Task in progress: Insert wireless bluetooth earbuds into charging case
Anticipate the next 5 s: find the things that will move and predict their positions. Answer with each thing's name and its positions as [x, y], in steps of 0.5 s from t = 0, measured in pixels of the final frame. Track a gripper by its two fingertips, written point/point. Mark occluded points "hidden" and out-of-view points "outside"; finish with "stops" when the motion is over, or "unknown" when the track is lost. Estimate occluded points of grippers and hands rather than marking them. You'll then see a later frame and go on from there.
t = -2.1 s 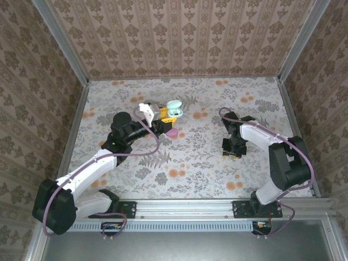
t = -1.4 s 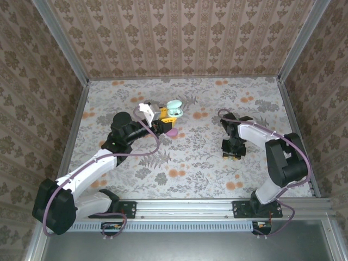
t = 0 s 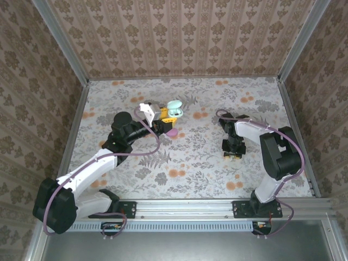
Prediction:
robot's right gripper: [227, 156]/[233, 157] [227, 156]/[234, 157] [225, 154]/[231, 154] [222, 145]/[228, 146] [222, 151]/[229, 152] [223, 153]/[231, 154] [224, 154]/[231, 154] [224, 155]/[231, 155] [225, 155]/[231, 155] stops

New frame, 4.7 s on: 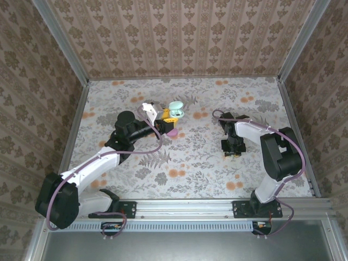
mint green charging case: [177, 110] [178, 111] [180, 112] [185, 114] [188, 114] stops
mint green earbud: [232, 157] hidden hidden hidden hidden hidden hidden hidden [186, 117] stops
robot's left gripper: [173, 112]/[177, 118] [174, 113]/[178, 118] [176, 114]/[180, 119] [182, 116]/[185, 121] [184, 116]/[188, 121] stops
robot's right gripper: [227, 155]/[232, 155] [222, 145]/[226, 145] [206, 118]/[209, 120] [186, 115]/[189, 117] [184, 115]/[187, 117] [182, 114]/[186, 116] [182, 115]/[187, 116] [182, 115]/[187, 116] [182, 114]/[188, 115] stops

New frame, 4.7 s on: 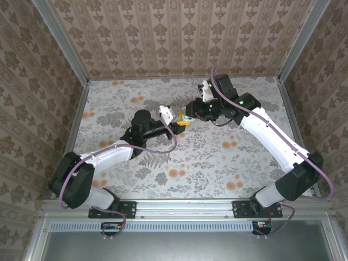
mint green charging case: [189, 114] [188, 113] [188, 113] [188, 113] [188, 113] [188, 113] [189, 113] [192, 113] [194, 115] [195, 116] [194, 113]
robot's right gripper: [183, 112]/[188, 114] [183, 112]/[186, 113] [184, 113]/[187, 113] [184, 114]/[186, 114] [184, 114]/[187, 115] [195, 110]/[199, 111] [212, 102]/[219, 106] [204, 98]/[209, 103] [194, 98]/[199, 103] [193, 110]/[198, 114] [192, 110]/[195, 115]

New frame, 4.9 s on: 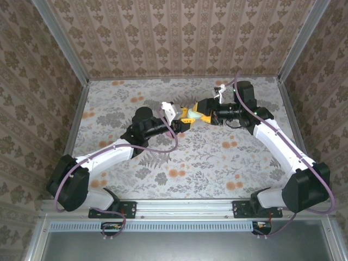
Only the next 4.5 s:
mint green charging case: [195, 114] [193, 111] [195, 113] [199, 130] [198, 135] [197, 140] stops
robot's left gripper: [191, 112]/[194, 118] [191, 110]/[194, 116] [188, 109]/[195, 121] [176, 108]/[187, 121] [173, 109]/[184, 120] [171, 109]/[182, 119] [156, 104]/[174, 115] [105, 120]/[125, 120] [104, 128]/[123, 127] [104, 126]/[123, 124]
robot's right gripper: [192, 110]/[196, 115] [192, 109]/[194, 113] [197, 110]/[199, 113] [197, 130]/[199, 133] [193, 135]/[196, 138] [195, 136]/[201, 140] [216, 126]/[228, 130] [238, 125]/[257, 127] [233, 122]/[251, 122] [232, 121]/[251, 121]

